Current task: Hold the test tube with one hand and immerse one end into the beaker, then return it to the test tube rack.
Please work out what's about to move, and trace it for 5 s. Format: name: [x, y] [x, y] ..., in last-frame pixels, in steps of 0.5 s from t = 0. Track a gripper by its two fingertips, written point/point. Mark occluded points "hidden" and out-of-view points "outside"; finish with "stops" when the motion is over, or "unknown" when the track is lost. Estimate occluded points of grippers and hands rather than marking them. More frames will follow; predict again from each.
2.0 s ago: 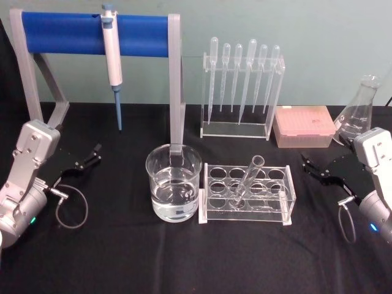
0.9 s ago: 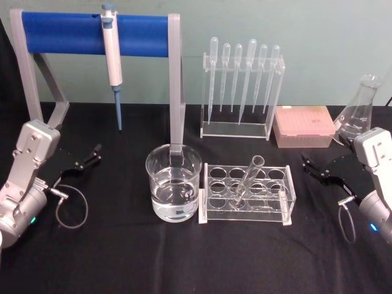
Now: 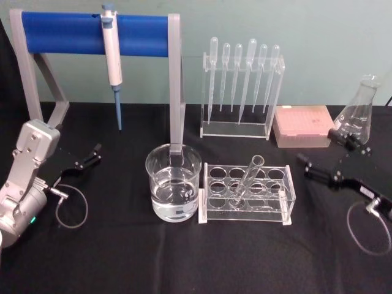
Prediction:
glass test tube: [247, 182] [247, 182] [247, 182] [247, 182] [246, 182] [244, 183] [245, 180] [251, 158] [252, 133] [251, 118] [251, 118]
robot's right gripper: [300, 161]/[329, 137] [277, 200]/[296, 167] [249, 196]/[266, 161] [236, 193]/[253, 159] [239, 189]/[252, 162] [244, 180]/[249, 169] [246, 174]/[251, 166] [251, 148]/[255, 138] [252, 119]/[257, 110] [251, 105]/[256, 95] [251, 105]/[256, 95]

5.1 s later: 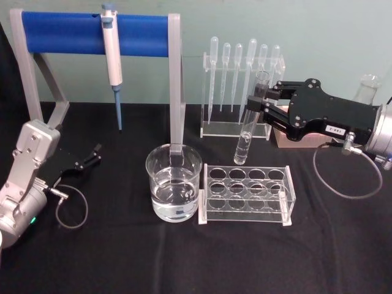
glass test tube: [251, 118] [251, 118] [251, 118] [251, 118] [251, 118] [251, 118] [251, 118] [251, 118] [251, 118] [251, 118] [241, 116]
robot's right gripper: [251, 105]/[256, 95] [251, 105]/[256, 95] [251, 105]/[256, 96] [251, 105]/[256, 96] [251, 105]/[256, 96] [251, 105]/[256, 96] [251, 105]/[256, 96] [251, 105]/[256, 96] [251, 105]/[256, 96] [251, 105]/[256, 96] [243, 104]/[247, 94]

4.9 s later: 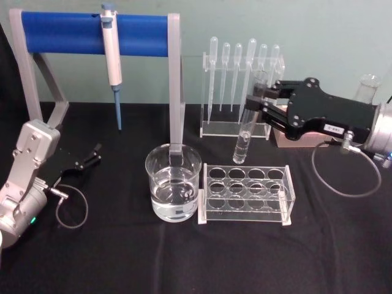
glass test tube: [250, 117] [208, 113] [185, 125] [178, 159] [179, 169] [180, 166] stops
robot's right gripper: [250, 105]/[254, 95] [205, 99]/[209, 89] [180, 108]/[185, 99] [174, 149]/[178, 140] [174, 161]/[179, 152] [176, 158]/[180, 149] stops

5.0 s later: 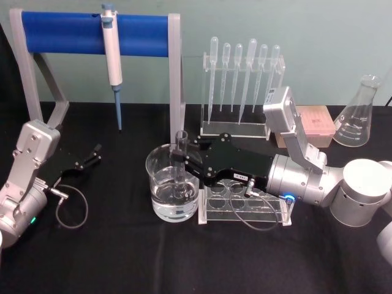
glass test tube: [180, 165] [180, 165] [180, 165] [180, 165] [180, 165] [180, 165] [180, 165] [179, 140] [177, 115] [203, 108] [239, 127]
robot's right gripper: [176, 157]/[181, 148] [176, 157]/[181, 148] [176, 157]/[181, 148] [176, 157]/[181, 148] [176, 157]/[181, 148] [176, 157]/[181, 148] [176, 157]/[181, 148] [175, 150]/[179, 141] [173, 106]/[178, 96] [198, 93]/[203, 82] [240, 117]/[246, 107]

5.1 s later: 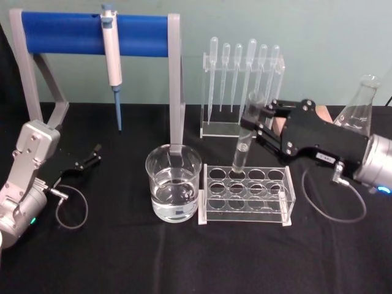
glass test tube: [247, 132] [251, 151] [253, 154] [252, 160] [249, 166] [247, 172] [245, 176] [246, 179] stops
robot's right gripper: [245, 123]/[251, 112] [249, 141]/[255, 131] [253, 144]/[259, 135] [249, 146]/[254, 137] [247, 156]/[253, 147] [244, 167]/[249, 159] [243, 170]/[248, 162] [239, 174]/[251, 156] [247, 151]/[273, 116] [301, 121]/[341, 107] [304, 140]/[343, 131]

